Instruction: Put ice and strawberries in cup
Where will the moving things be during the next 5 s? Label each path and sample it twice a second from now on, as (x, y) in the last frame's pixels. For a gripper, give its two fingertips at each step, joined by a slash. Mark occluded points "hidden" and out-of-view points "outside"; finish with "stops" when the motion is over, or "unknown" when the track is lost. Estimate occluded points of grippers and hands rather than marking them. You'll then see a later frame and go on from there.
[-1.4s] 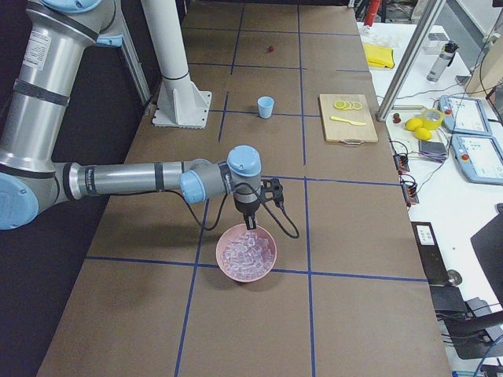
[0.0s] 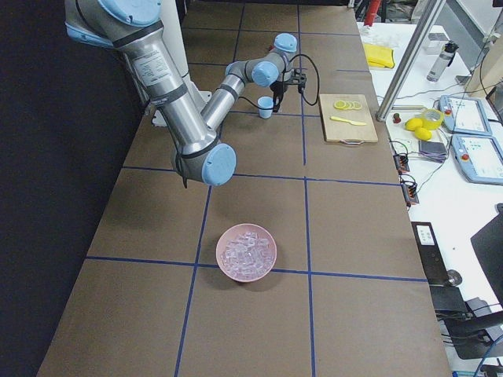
clear ice cube: (276, 112) (271, 107) (267, 102) (263, 98) hidden hidden hidden hidden hidden hidden hidden
robot's left gripper: outside outside outside outside outside outside outside (274, 7)/(275, 15) (272, 22)/(273, 30) (274, 33)/(275, 41) (275, 38)/(277, 47)
robot's right gripper: (275, 108)/(275, 111) (272, 96)/(271, 99) (265, 96)/(265, 99) (264, 94)/(263, 97) (265, 92)/(263, 99) (268, 85)/(265, 98) (271, 94)/(269, 109) (274, 107)/(274, 122) (273, 115)/(274, 131) stops

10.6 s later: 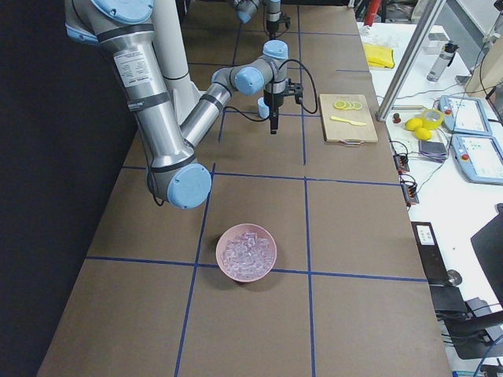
robot's left gripper: (275, 46)/(275, 50) (275, 46)/(276, 49) (277, 44)/(277, 46) (278, 35)/(279, 37) (282, 38)/(283, 40) (274, 56)/(275, 59) (272, 74)/(273, 77) (272, 87)/(273, 89) (273, 95)/(275, 98) stops
robot's right gripper: (272, 118)/(273, 133) (272, 119)/(273, 134) (272, 119)/(273, 134) (272, 118)/(273, 133) (275, 125)/(277, 140) (278, 139)/(281, 156) (279, 143)/(282, 159) stops

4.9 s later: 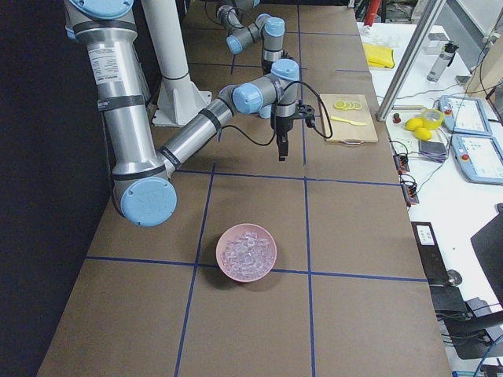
robot's left gripper: (272, 95)/(274, 97) (271, 92)/(274, 98) (270, 81)/(274, 90) (282, 52)/(283, 62) (294, 26)/(293, 35) (292, 6)/(291, 14) outside/(283, 1) outside outside outside outside
robot's right gripper: (279, 143)/(282, 160) (279, 143)/(282, 159) (281, 144)/(284, 161) (288, 157)/(292, 175) (305, 196)/(311, 220) (308, 224)/(314, 251) (302, 231)/(307, 259) (292, 240)/(296, 268) (286, 242)/(290, 271) (281, 244)/(283, 273) (281, 244)/(283, 273)

